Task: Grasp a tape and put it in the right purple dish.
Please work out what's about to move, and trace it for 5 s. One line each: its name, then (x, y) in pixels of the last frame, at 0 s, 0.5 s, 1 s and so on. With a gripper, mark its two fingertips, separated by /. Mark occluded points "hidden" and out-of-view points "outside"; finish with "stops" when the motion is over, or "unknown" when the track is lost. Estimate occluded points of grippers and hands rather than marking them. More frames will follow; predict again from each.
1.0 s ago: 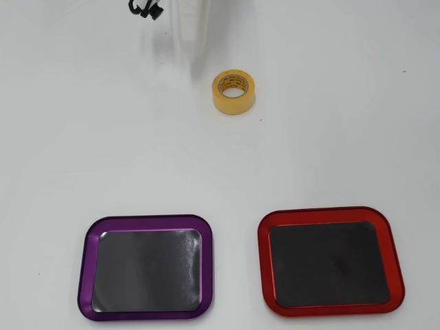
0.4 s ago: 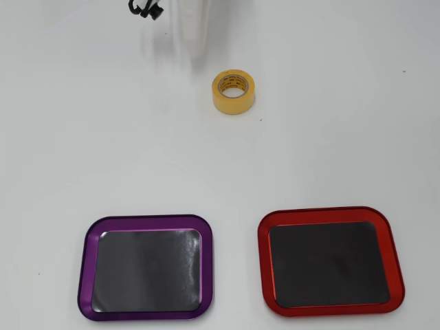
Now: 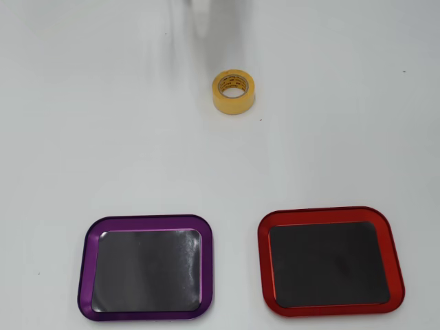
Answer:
yellow tape roll: (233, 91) (233, 91) (233, 91) (236, 90) (244, 76) (143, 91) (134, 167) (134, 212) (126, 268) (124, 279) (124, 279)
gripper: (198, 39)/(199, 40) (235, 43)/(241, 53) (234, 68)/(239, 78) (233, 79)/(238, 89) (235, 90)/(236, 90) (115, 86)/(115, 86) (134, 167)/(134, 167) (136, 202)/(136, 203) (136, 205)/(136, 211) (144, 153)/(143, 168) (154, 0)/outside

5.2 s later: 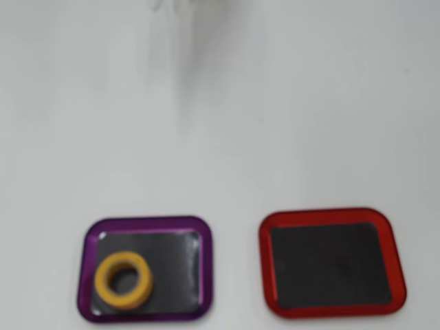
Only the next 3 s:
gripper: (169, 11)/(157, 7) (190, 60)/(181, 66) (193, 55)/(192, 55) stops

